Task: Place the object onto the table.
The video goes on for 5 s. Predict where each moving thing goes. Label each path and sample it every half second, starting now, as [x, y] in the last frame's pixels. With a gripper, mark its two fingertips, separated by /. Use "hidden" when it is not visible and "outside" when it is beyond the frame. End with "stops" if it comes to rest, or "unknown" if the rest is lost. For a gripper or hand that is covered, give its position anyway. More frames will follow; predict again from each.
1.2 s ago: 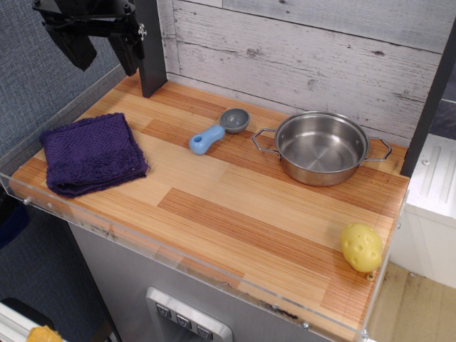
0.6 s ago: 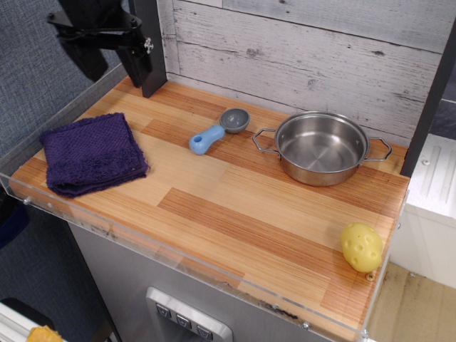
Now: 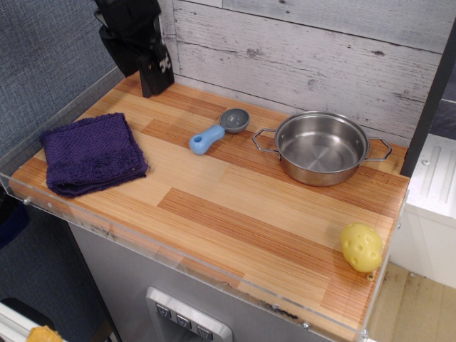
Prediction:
gray scoop with blue handle: [220, 131] [220, 131] [220, 131] [218, 128] [205, 115] [192, 101] [194, 79] [208, 88] [211, 137] [189, 210] [203, 226]
black robot gripper: [128, 76]/[162, 92] [156, 103]/[182, 124] [182, 122]/[201, 138] [201, 135]/[213, 147] [188, 120]/[199, 131] [175, 106]/[186, 116] [175, 82]/[182, 94] [187, 86]/[187, 100] [189, 130]/[184, 145] [169, 203]/[162, 219] [185, 218]/[178, 233]

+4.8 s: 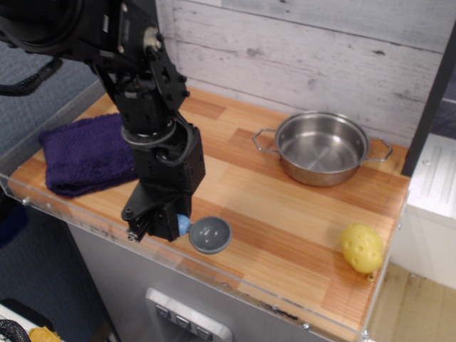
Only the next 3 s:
gray scoop with blue handle: [188, 229] [218, 225] [220, 231] [217, 231] stops
black robot gripper: [170, 222]/[163, 238] [201, 217]/[194, 231] [204, 220]/[195, 240] [203, 210]/[186, 244] [207, 175]/[190, 216] [214, 109]/[200, 152] [214, 89]/[202, 134]

